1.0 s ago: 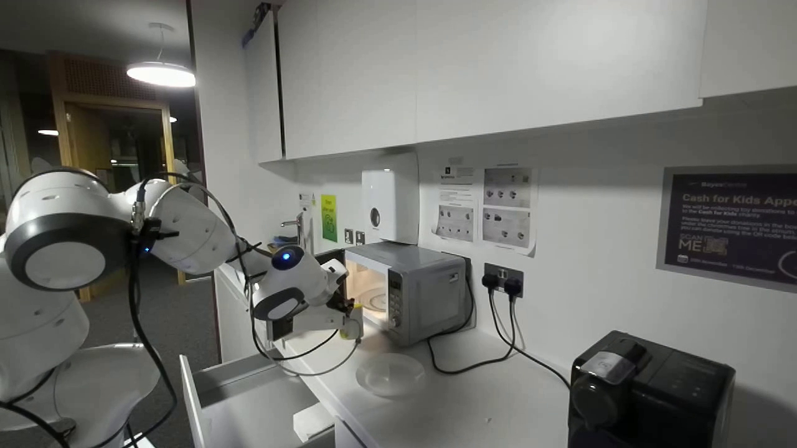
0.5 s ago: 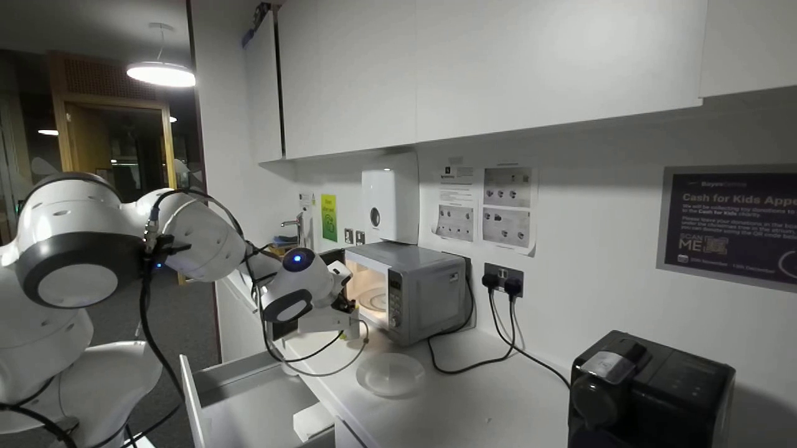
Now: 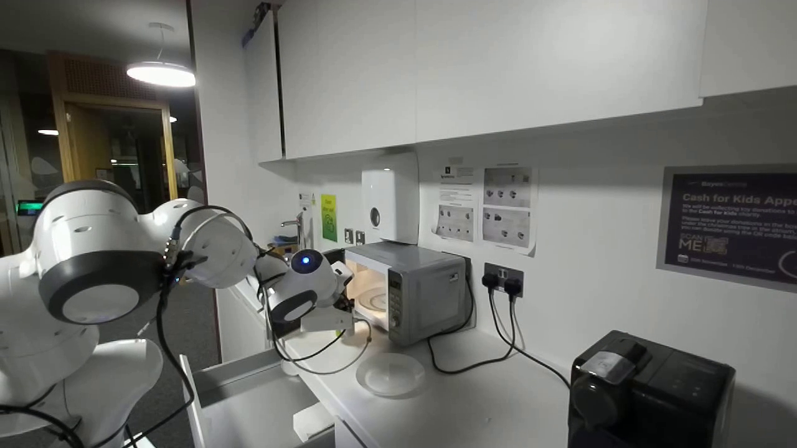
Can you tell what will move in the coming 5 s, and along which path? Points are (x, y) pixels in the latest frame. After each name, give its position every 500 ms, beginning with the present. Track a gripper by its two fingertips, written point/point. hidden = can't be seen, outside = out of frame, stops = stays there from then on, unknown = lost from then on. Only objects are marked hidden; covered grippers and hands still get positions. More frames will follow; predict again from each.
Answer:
gripper: (343, 316)/(337, 317) (337, 318)/(332, 318) (337, 321)/(332, 322) (339, 326)/(333, 326) (338, 329)/(332, 329) (335, 331)/(329, 332) (335, 331)/(330, 332) (336, 331)/(330, 332) (336, 331)/(329, 331) (343, 330)/(320, 332) (342, 326)/(314, 327)

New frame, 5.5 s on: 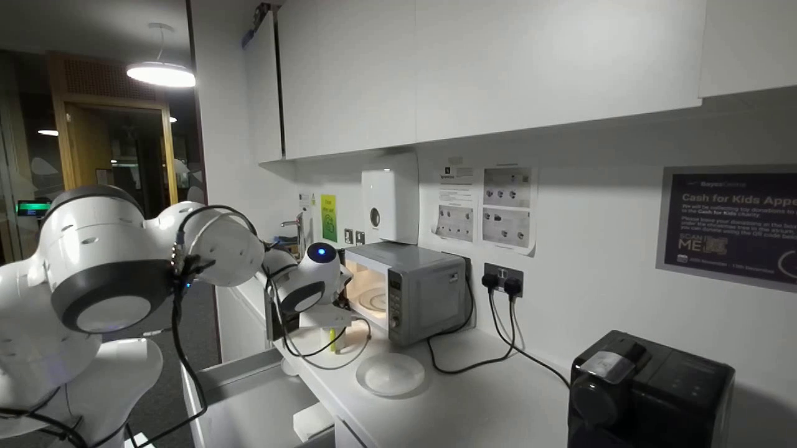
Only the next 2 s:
gripper: (340, 319)/(312, 321) (341, 311)/(313, 313) (329, 304)/(302, 305) (327, 296)/(303, 297) (330, 295)/(309, 294)

